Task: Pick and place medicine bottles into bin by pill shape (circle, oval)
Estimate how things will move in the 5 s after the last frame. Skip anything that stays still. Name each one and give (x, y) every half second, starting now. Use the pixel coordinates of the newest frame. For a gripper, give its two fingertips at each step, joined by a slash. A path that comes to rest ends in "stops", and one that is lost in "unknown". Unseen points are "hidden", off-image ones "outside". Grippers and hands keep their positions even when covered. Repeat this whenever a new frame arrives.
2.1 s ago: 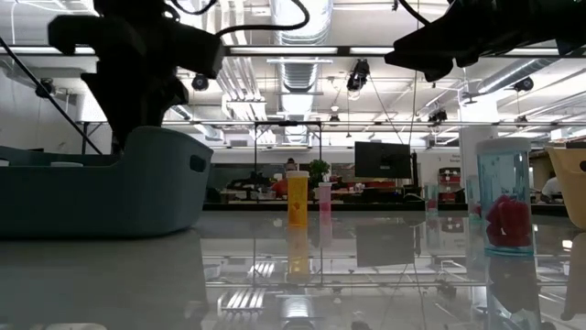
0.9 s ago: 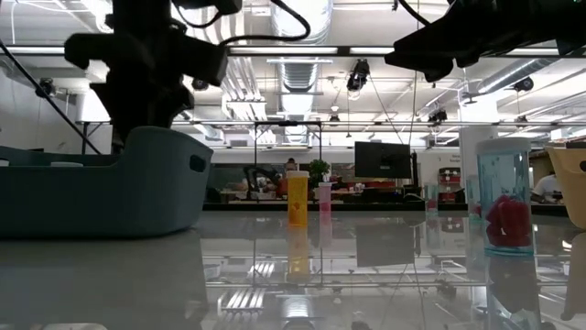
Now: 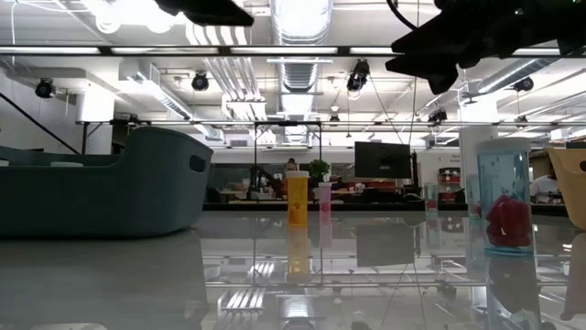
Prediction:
blue pill bottle with red pills: (431, 199) (431, 199) (431, 199) (431, 199) (431, 199) (431, 199) (431, 199) (431, 199) (430, 197) (427, 169) (438, 126)
robot's left gripper: (248, 22)/(238, 16) (239, 33)/(236, 33) (232, 37)/(229, 37) (231, 41)/(228, 43) stops
robot's right gripper: (392, 48)/(387, 64) (386, 62)/(389, 81) (394, 101)/(407, 110) (398, 138)/(413, 140) (417, 161)/(432, 161) (420, 176)/(435, 176) (420, 184)/(435, 184) (422, 185)/(431, 184) (421, 183)/(430, 183) (417, 158)/(425, 158) (427, 113)/(437, 115)

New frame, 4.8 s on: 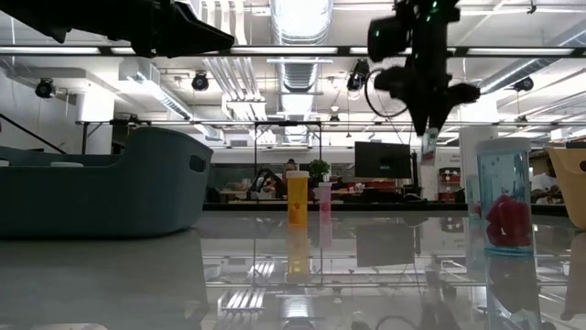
blue pill bottle with red pills: (429, 147) (451, 96) (506, 71) hidden hidden hidden hidden hidden hidden hidden hidden
robot's right gripper: (421, 133)/(431, 135) (444, 81)/(456, 87) (496, 54)/(509, 62) outside outside outside outside outside outside outside outside

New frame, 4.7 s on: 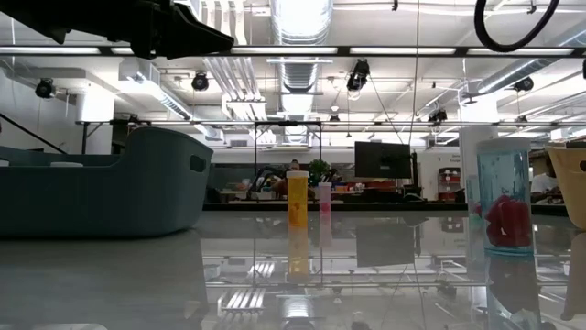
blue pill bottle with red pills: (476, 199) (476, 199) (476, 199) (476, 199) (476, 199) (476, 199) (476, 199) (476, 199) (476, 199) (475, 189) (479, 161)
robot's right gripper: outside outside (510, 47)/(508, 55) (423, 99)/(425, 101) (462, 126)/(462, 126) (469, 147)/(478, 148) (463, 165)/(489, 166) (458, 181)/(485, 182) (462, 188)/(482, 188) (465, 188)/(477, 188) (456, 149)/(468, 150)

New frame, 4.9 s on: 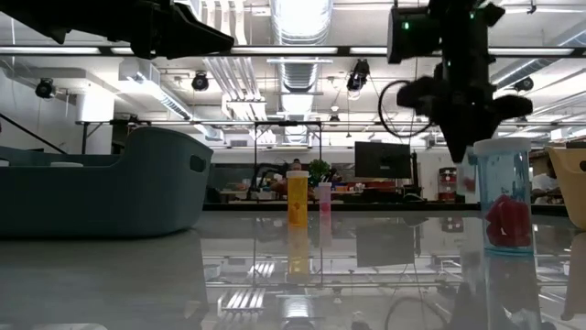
blue pill bottle with red pills: (472, 171) (511, 122) (550, 73) (584, 73) (584, 88) hidden hidden hidden hidden hidden hidden
robot's right gripper: (457, 161)/(468, 162) (469, 107)/(483, 111) (538, 61)/(553, 64) outside outside outside outside outside outside outside outside

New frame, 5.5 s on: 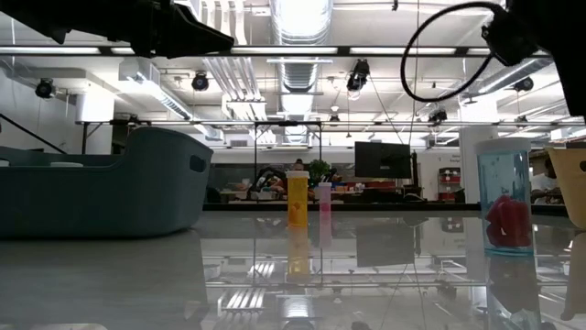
blue pill bottle with red pills: (505, 196) (505, 196) (505, 196) (505, 196) (505, 196) (505, 196) (505, 196) (505, 196) (505, 172) (503, 133) (538, 80)
robot's right gripper: (583, 113)/outside (491, 35)/(509, 67) outside/(441, 15) (433, 2)/(473, 30) (458, 68)/(503, 77) (467, 96)/(512, 102) (471, 142)/(529, 143) (476, 175)/(526, 174) (482, 174)/(507, 174) (485, 134)/(507, 138) (534, 38)/(552, 44)

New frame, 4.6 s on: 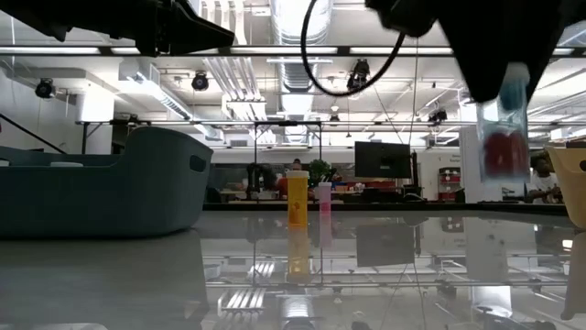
blue pill bottle with red pills: (503, 125) (546, 69) (581, 24) hidden hidden hidden hidden hidden hidden hidden hidden
robot's right gripper: (487, 108)/(509, 113) (549, 26)/(566, 32) outside outside outside outside outside outside outside outside outside

